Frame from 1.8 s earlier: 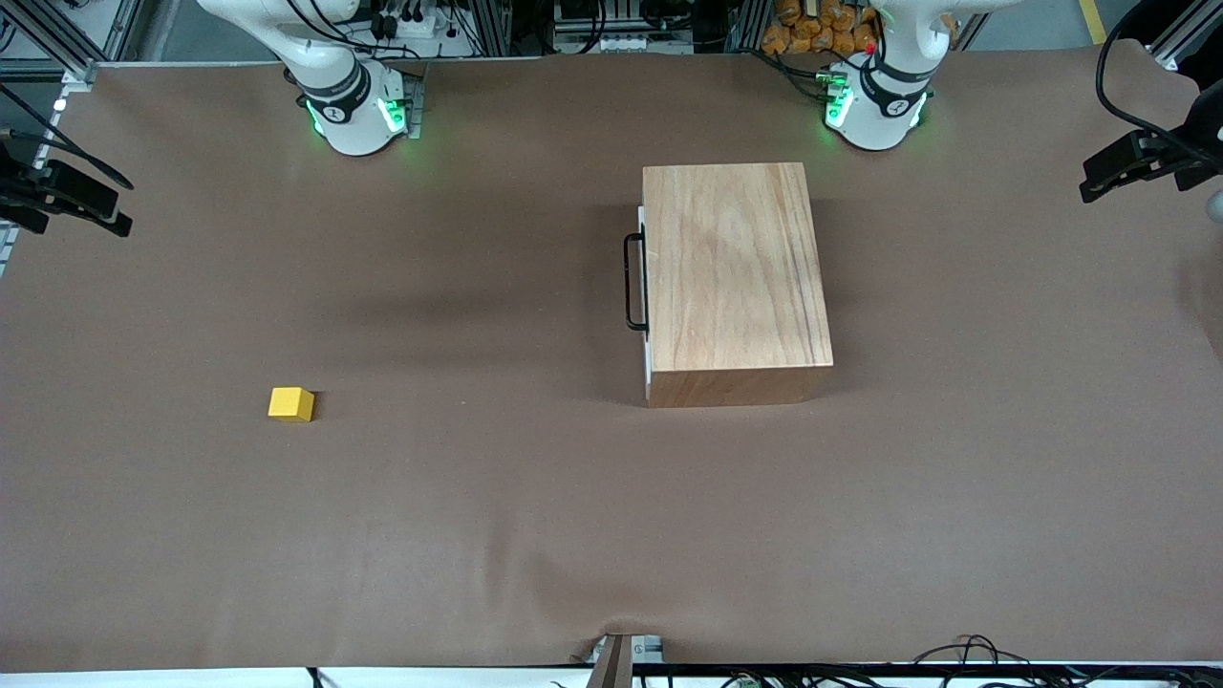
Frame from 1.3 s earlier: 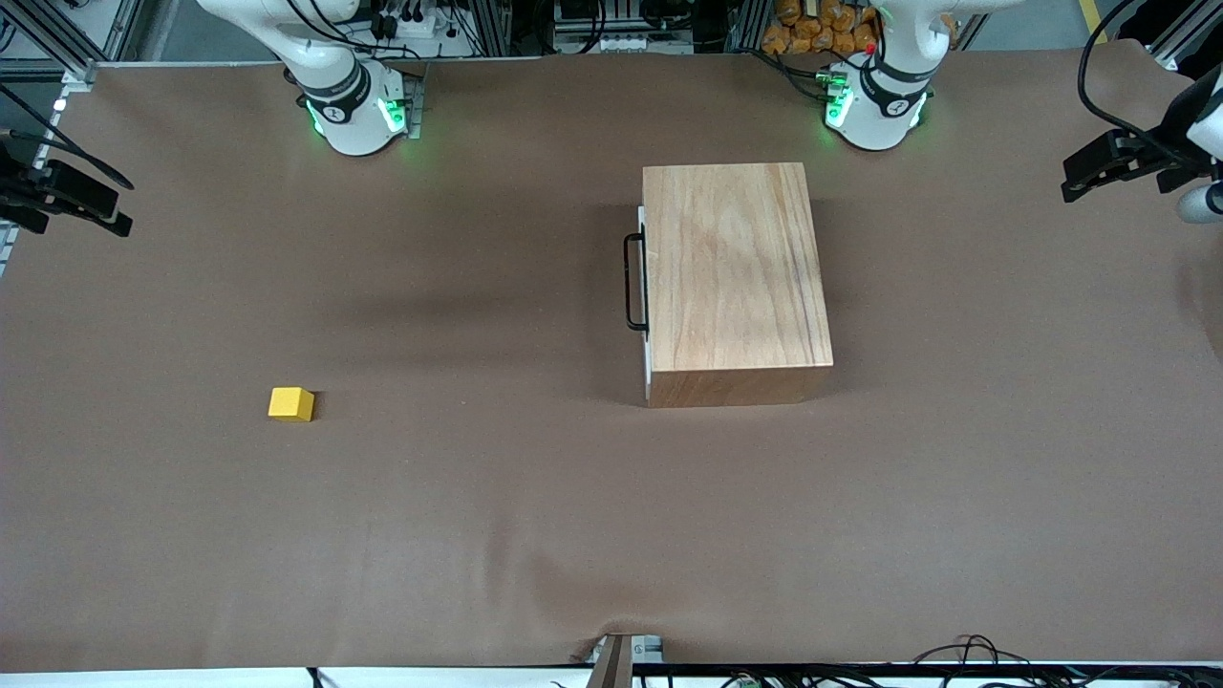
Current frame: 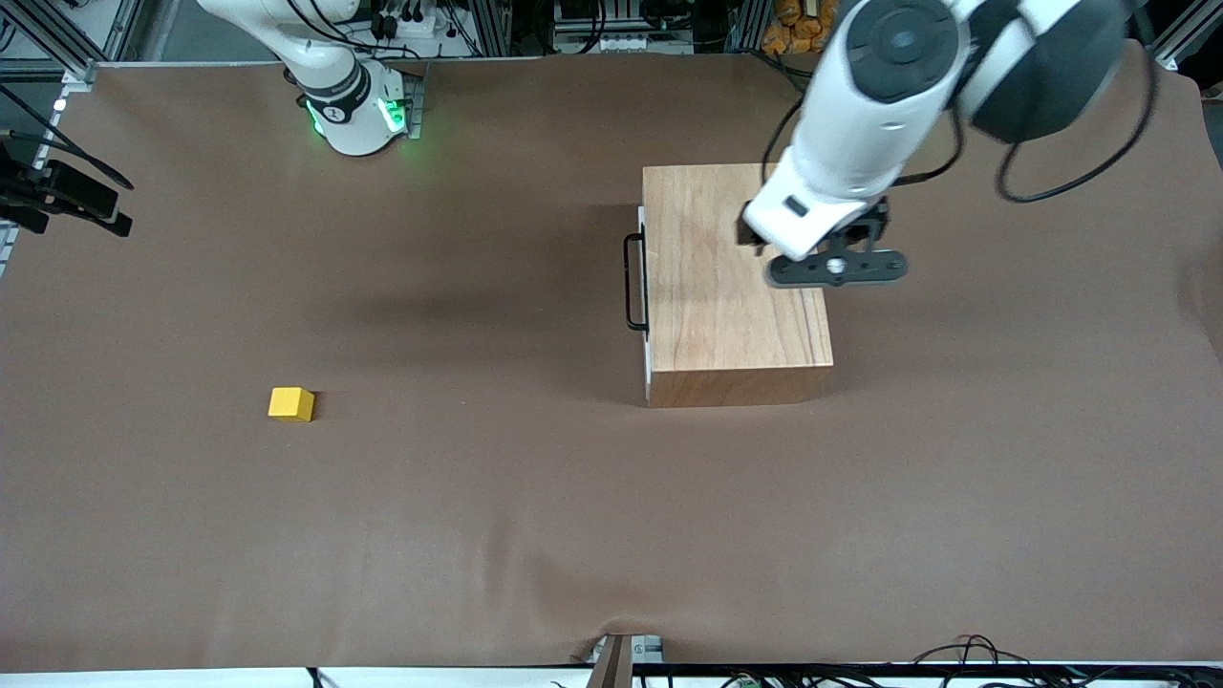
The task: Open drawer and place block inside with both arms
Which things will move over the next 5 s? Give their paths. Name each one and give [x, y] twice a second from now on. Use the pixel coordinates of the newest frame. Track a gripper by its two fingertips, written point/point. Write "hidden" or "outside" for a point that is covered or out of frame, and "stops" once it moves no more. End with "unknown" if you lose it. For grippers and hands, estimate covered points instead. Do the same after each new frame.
wooden drawer with black handle: [722, 283] [722, 283] [722, 283] [722, 283] [722, 283] [721, 283] [714, 283] [696, 283] [679, 283] [665, 283] [654, 283]
robot's left gripper: [761, 248]/[836, 245] [640, 261]/[707, 250] [575, 274]/[634, 265] [569, 274]/[622, 265] [579, 285]/[629, 277] [579, 287]/[628, 281] [564, 294]/[615, 289] [542, 300]/[594, 296] [524, 301]/[577, 298] [509, 301]/[562, 298] [497, 299]/[552, 297]
robot's right gripper: [48, 226]/[126, 229] [48, 226]/[125, 229] [48, 226]/[125, 229] [48, 226]/[125, 229] [48, 226]/[126, 229] [48, 226]/[126, 229] [52, 227]/[128, 230] [52, 228]/[128, 232] [57, 231]/[132, 234] [70, 242]/[144, 246] [162, 308]/[222, 313]

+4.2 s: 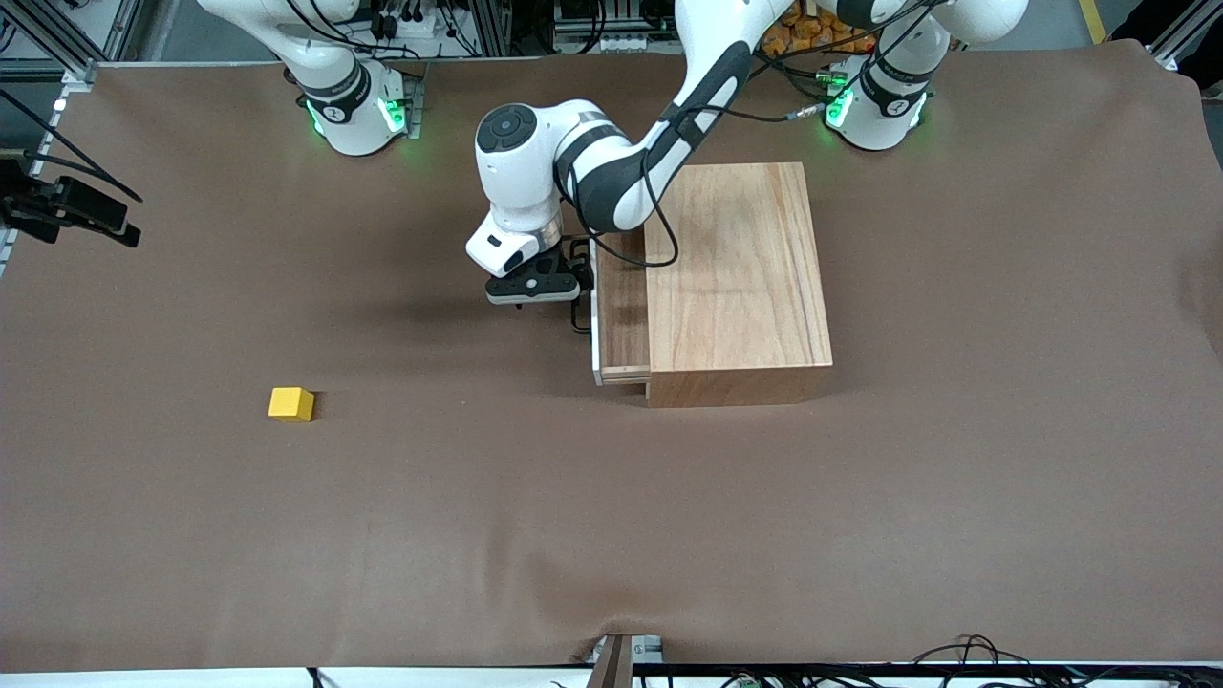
yellow block: [290, 403] [290, 403] [290, 403] [290, 403] [290, 403] [290, 405] [301, 400] [323, 384] [345, 368] [422, 338] [525, 302]
robot's left gripper: [518, 303]/[572, 299] [505, 300]/[559, 297] [493, 298]/[548, 295] [533, 286]/[597, 274] [742, 307]/[817, 286] [939, 310]/[1019, 297] [966, 275]/[1045, 263] [1004, 266]/[1085, 255] [1025, 262]/[1107, 253] [1025, 262]/[1107, 253] [1051, 258]/[1133, 247]
robot's right gripper: [59, 236]/[135, 239] [108, 259]/[176, 264] [188, 342]/[246, 347] [231, 395]/[284, 399] [252, 422]/[301, 425] [263, 408]/[310, 411] [276, 408]/[304, 409] [256, 400]/[286, 400] [294, 374]/[328, 369] [456, 322]/[491, 322] [541, 284]/[571, 299]

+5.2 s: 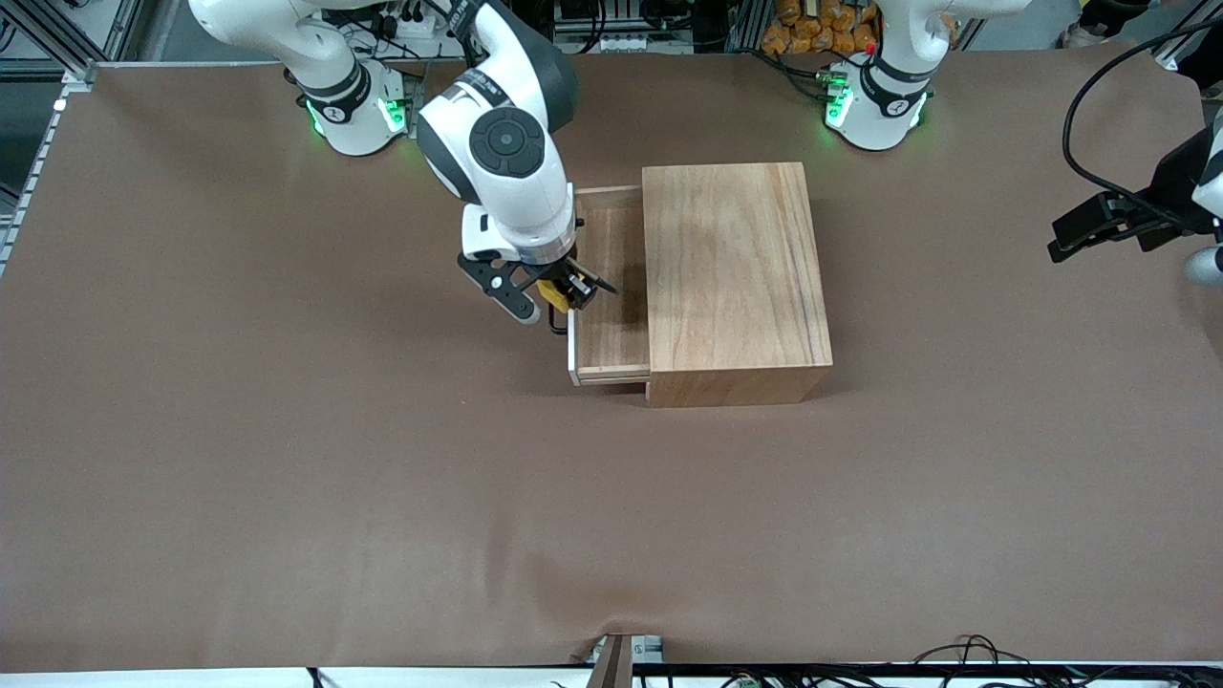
yellow block: [556, 290] [585, 287] [604, 288] stops
robot's left gripper: [1055, 255]/[1137, 244] [1032, 252]/[1111, 243] [1035, 244]/[1112, 235] [1048, 241]/[1127, 232] [1048, 241]/[1126, 232] [1049, 238]/[1127, 229] [1046, 229]/[1125, 220] [1043, 223]/[1122, 215] stops
robot's right gripper: [549, 281]/[574, 302] [577, 264]/[588, 294] [607, 277]/[610, 307] [610, 271]/[613, 310] [606, 265]/[608, 319] [502, 248]/[539, 298] [309, 283]/[374, 306] [148, 283]/[219, 287] [83, 216]/[159, 216] [84, 220]/[161, 215] [73, 223]/[151, 219]

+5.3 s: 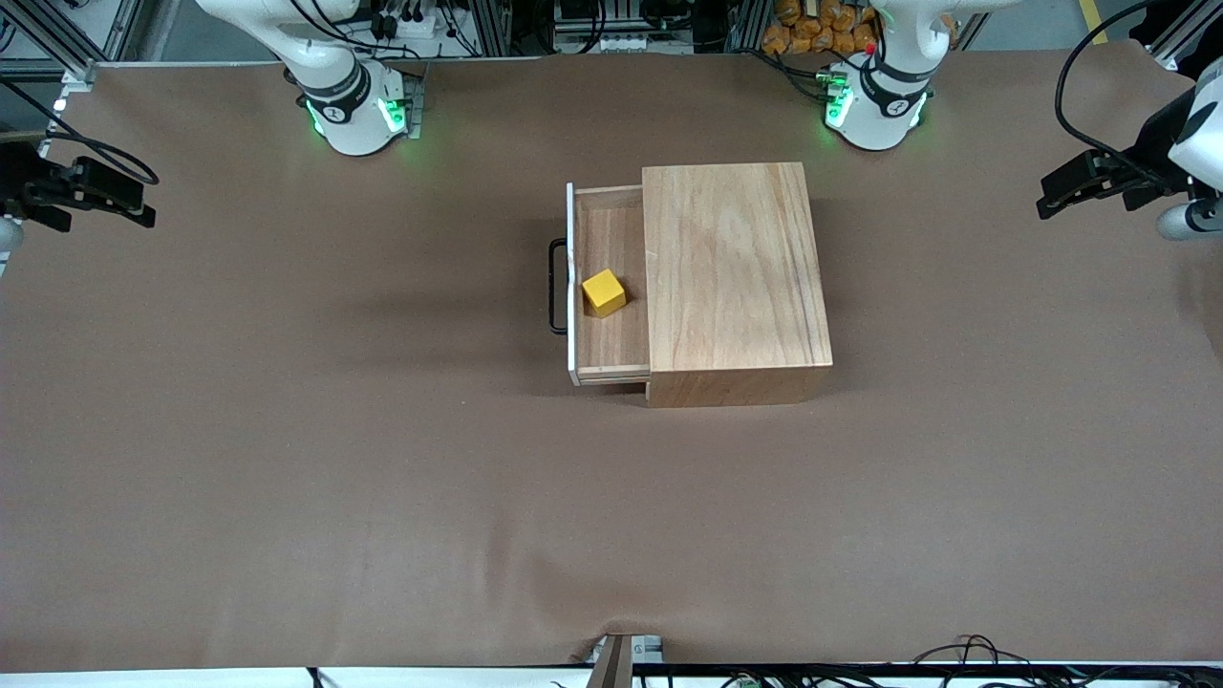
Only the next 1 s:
robot's left gripper: [1044, 212]/[1123, 203] [1059, 205]/[1140, 195] [1063, 199]/[1146, 189]

